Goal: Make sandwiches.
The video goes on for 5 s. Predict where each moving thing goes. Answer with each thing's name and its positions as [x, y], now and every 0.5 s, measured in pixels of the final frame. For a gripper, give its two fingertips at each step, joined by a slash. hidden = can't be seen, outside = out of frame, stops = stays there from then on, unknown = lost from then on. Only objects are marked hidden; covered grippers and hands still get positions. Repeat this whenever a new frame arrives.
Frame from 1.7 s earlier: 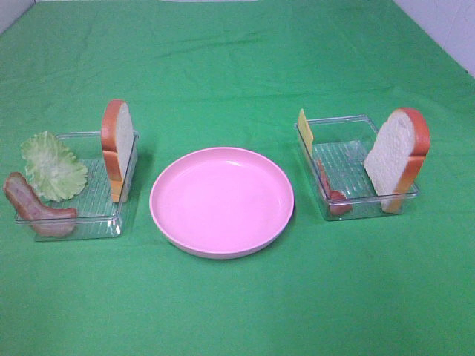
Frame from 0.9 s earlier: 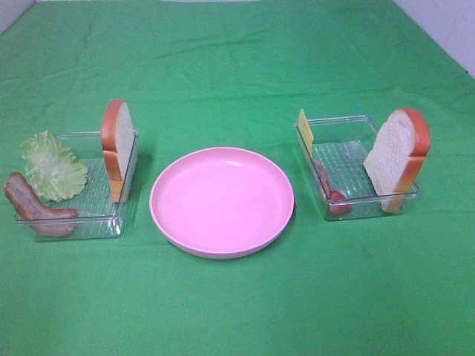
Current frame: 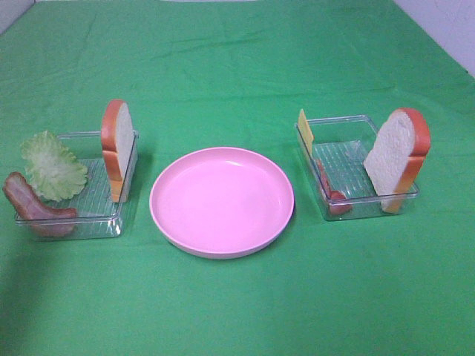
white bread slice: [118, 151] [118, 151] [118, 151] [118, 151] [118, 151] [116, 146] [114, 141] [127, 116] [151, 77] [208, 85] [241, 148]
left gripper: outside [0, 36]/[61, 34] [27, 65]/[89, 65] [56, 97]/[120, 98] [85, 129]/[150, 131] [91, 123]/[138, 125] [97, 118]/[125, 119] [112, 93]/[133, 94] [132, 55]/[154, 55] [187, 62]/[207, 62] [223, 124]/[242, 125]

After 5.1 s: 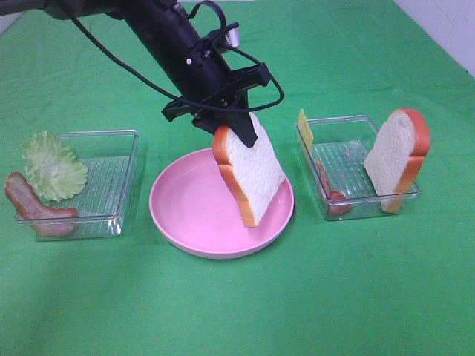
white bread slice: [249, 169] [242, 185] [222, 198] stops
left gripper: [232, 145]/[251, 146] [225, 160]/[245, 162] [181, 148]/[243, 146] [122, 56]/[192, 60] [16, 33]/[95, 35] [0, 101]/[31, 98] [0, 144]/[44, 141] [0, 152]/[67, 149] [8, 160]/[74, 156] [30, 157]/[53, 158] [31, 158]/[38, 160]

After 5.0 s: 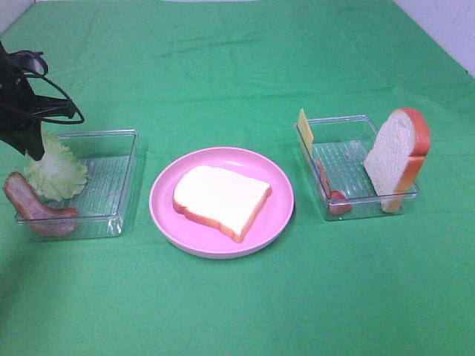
green lettuce leaf: [55, 167] [58, 125] [147, 123] [242, 125] [260, 161] [241, 183] [231, 189] [228, 191] stops
left gripper: [31, 158]/[38, 160] [46, 113]/[52, 114] [137, 111]/[143, 113] [233, 113]/[239, 116] [254, 149]/[260, 151] [223, 166]/[230, 169] [202, 167]/[241, 173] [154, 118]/[214, 124] [88, 37]/[160, 42] [15, 92]/[71, 92] [0, 172]/[36, 171]

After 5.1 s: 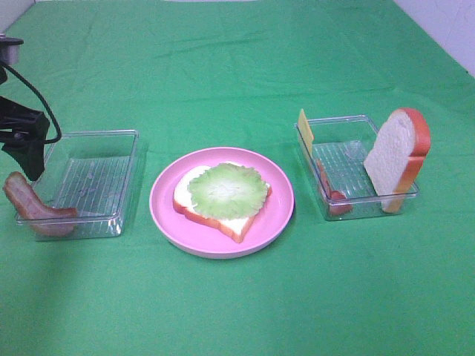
bacon strip: [38, 208] [38, 208] [38, 208] [38, 208] [38, 209] [37, 209] [49, 185] [66, 148] [123, 139] [215, 156] [261, 176]
left gripper: [0, 182]/[34, 180] [0, 200]/[46, 199] [0, 196]/[57, 193] [0, 194]/[63, 191] [5, 195]/[56, 193] [15, 196]/[39, 197] [33, 171]/[45, 173] [56, 134]/[64, 136] [114, 126]/[120, 128] [204, 143]/[209, 145] [244, 165]/[249, 166]

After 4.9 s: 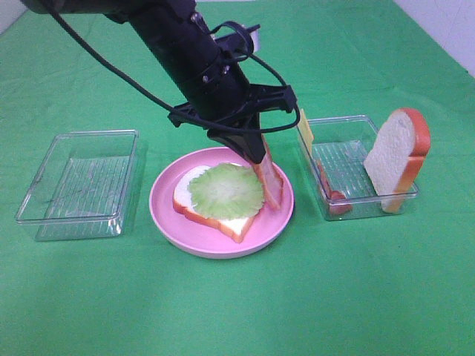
bacon strip: [267, 172] [243, 185] [224, 196] [219, 197] stops
left gripper: [252, 162]/[258, 163] [219, 172]/[225, 174] [199, 190]/[206, 192] [155, 135]/[209, 160] [82, 58]/[155, 80] outside outside outside outside outside outside

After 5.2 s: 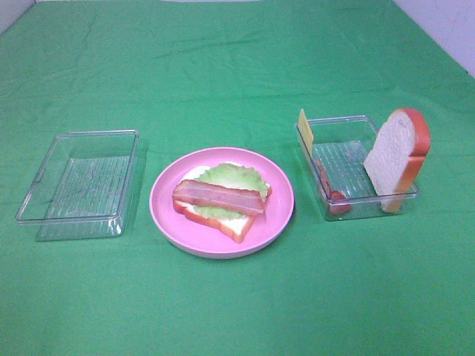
right gripper: outside outside outside outside outside outside outside [376, 110]/[446, 113] [365, 98]/[434, 93] [312, 135]/[374, 116] [299, 173]/[354, 154]

